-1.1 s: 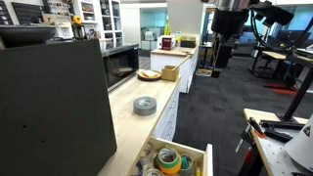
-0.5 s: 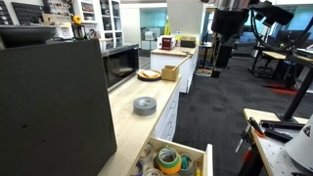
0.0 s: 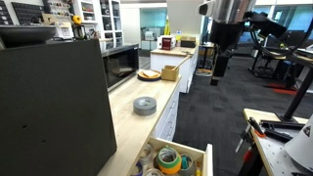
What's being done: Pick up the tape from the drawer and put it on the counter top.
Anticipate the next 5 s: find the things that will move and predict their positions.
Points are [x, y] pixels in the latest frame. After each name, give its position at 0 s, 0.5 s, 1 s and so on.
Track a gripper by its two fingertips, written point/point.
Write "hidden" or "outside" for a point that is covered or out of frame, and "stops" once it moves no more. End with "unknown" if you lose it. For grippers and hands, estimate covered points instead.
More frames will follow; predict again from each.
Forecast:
black robot gripper: [214, 85]/[212, 77] [198, 112]/[198, 101] [186, 130]/[186, 117] [184, 130]/[184, 117] [184, 142]/[183, 128] [178, 154]/[177, 141] [177, 168]/[175, 154] [179, 174]/[176, 162] [181, 174]/[178, 164] [180, 172]/[177, 165] [175, 166]/[174, 161]

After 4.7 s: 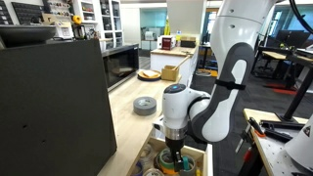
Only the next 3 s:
green tape roll: [170, 158] [167, 154] [164, 149] [155, 139] [146, 128] [139, 124] [136, 130]
black robot gripper: [179, 170]/[177, 165] [174, 164]/[173, 160] [169, 157]/[169, 154] [159, 147]/[159, 144] [149, 136]/[149, 133] [140, 131]/[140, 128] [136, 135]/[137, 132]

